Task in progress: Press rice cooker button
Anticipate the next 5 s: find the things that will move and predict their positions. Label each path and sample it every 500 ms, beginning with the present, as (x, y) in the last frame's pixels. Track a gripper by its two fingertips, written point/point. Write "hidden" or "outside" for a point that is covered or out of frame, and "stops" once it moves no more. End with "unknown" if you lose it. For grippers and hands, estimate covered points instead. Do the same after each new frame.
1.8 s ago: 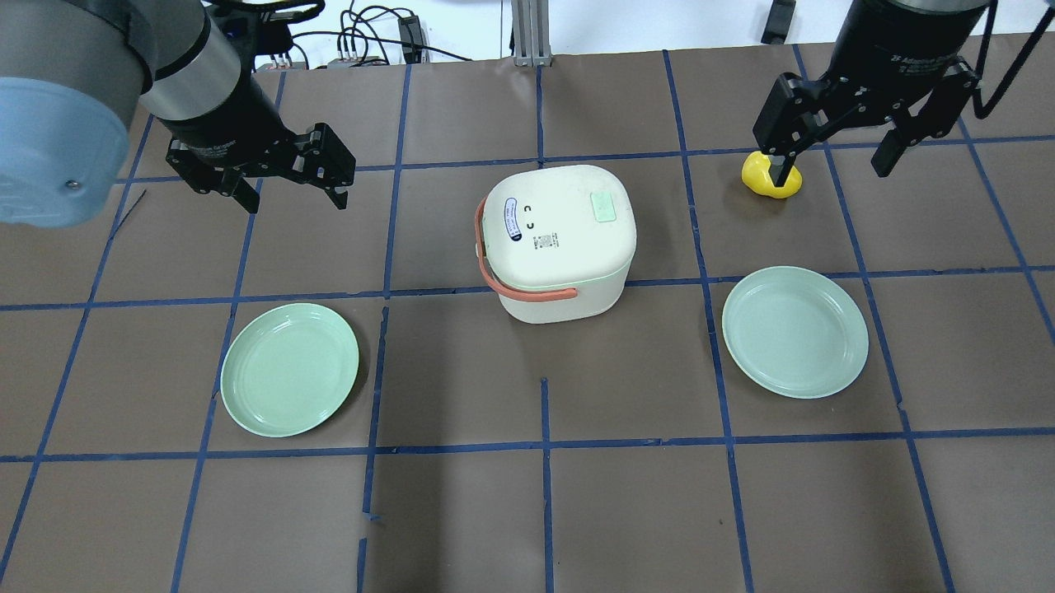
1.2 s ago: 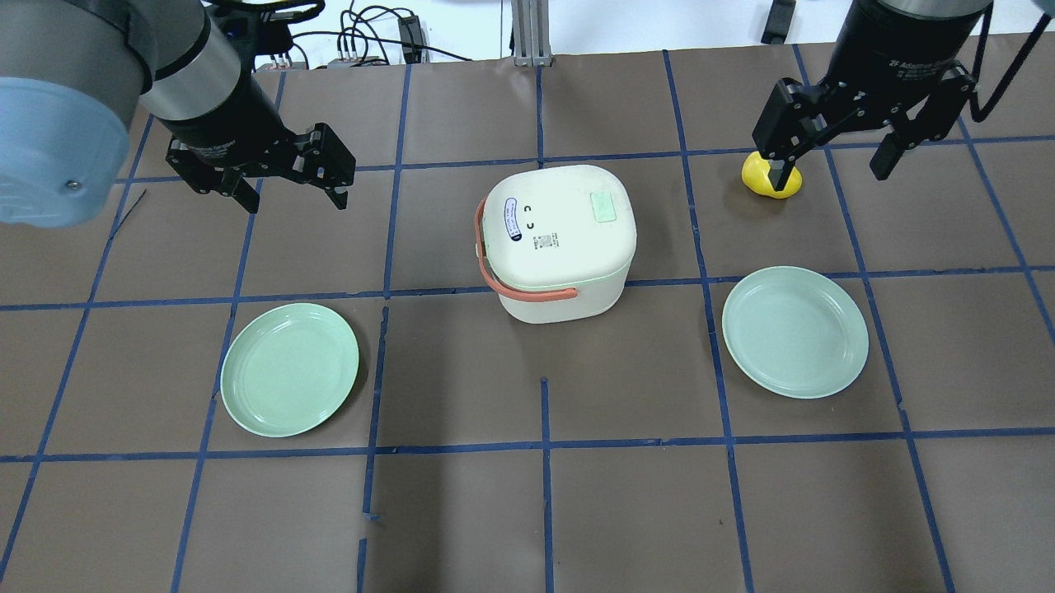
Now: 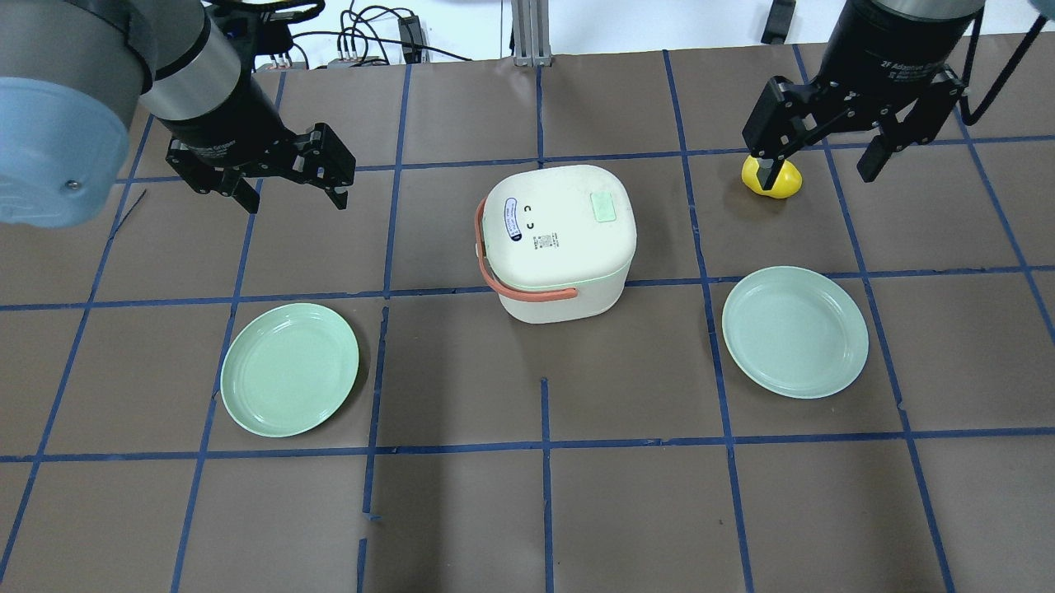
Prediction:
robot's right gripper: (767, 182)/(861, 174) (764, 183)/(857, 176) (764, 184)/(857, 176) (764, 185)/(856, 177) (764, 186)/(856, 178) (763, 183)/(855, 175) (762, 183)/(854, 176) (718, 173)/(806, 167) (597, 182)/(666, 173) (621, 198)/(627, 197) (625, 190)/(627, 190)

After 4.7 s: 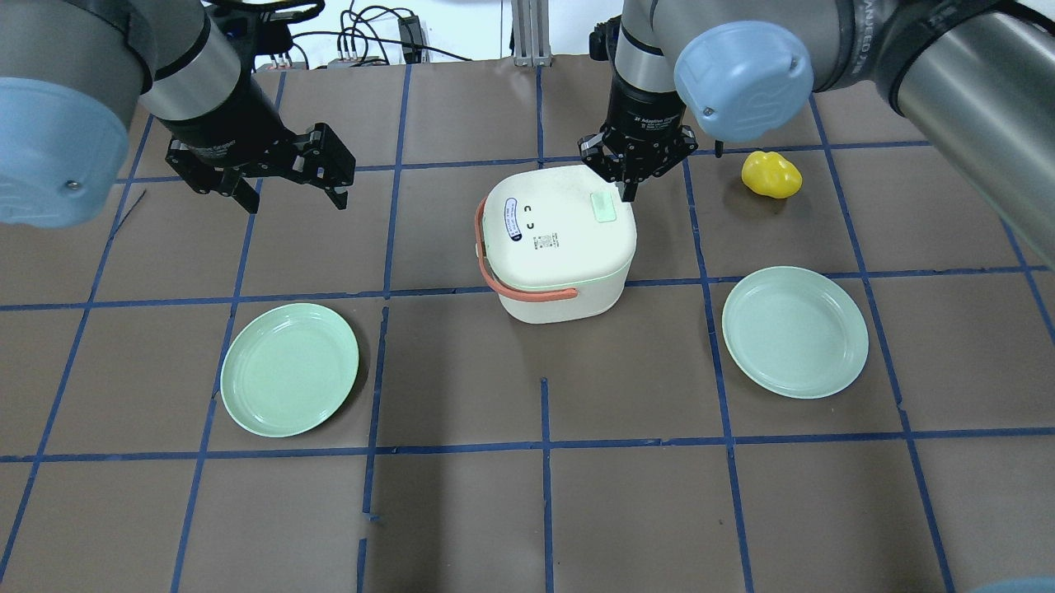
white rice cooker lid: (559, 224) (559, 224) (559, 224) (559, 224) (559, 224) (559, 224) (557, 219) (530, 199) (488, 188) stops
robot's right gripper: (627, 194)/(629, 194) (620, 187)/(622, 187) (610, 187)/(612, 187) (606, 193)/(609, 192) (605, 193)/(609, 193) (601, 200)/(606, 200) (607, 190)/(614, 190) (619, 119)/(647, 116) (654, 78)/(743, 69) (684, 123)/(780, 113) (723, 151)/(817, 140)

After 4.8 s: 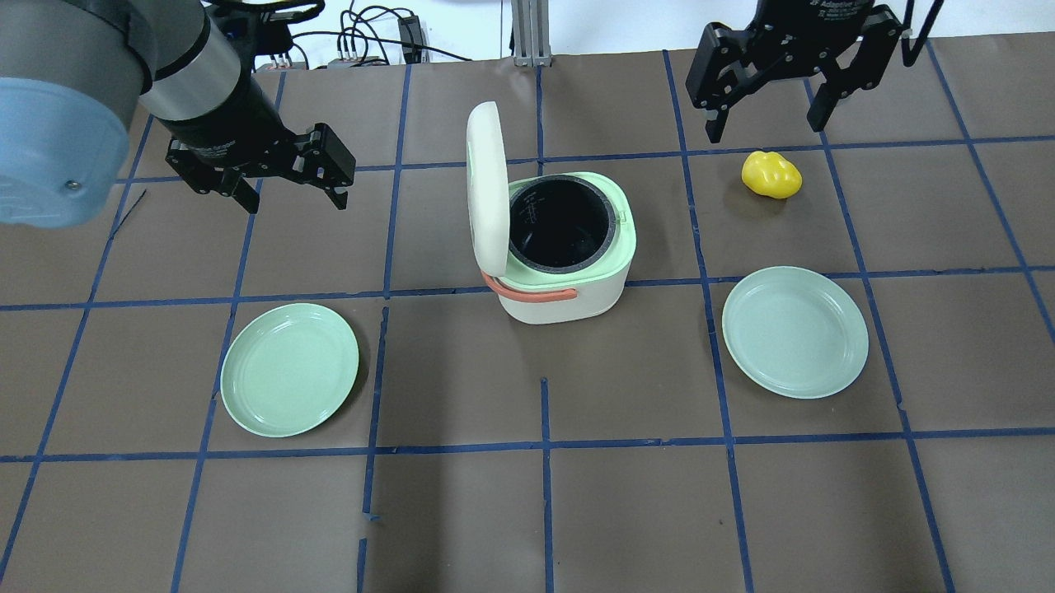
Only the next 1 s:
robot's right gripper: (714, 135)/(808, 125) (734, 192)/(826, 183) (757, 189)/(849, 183)

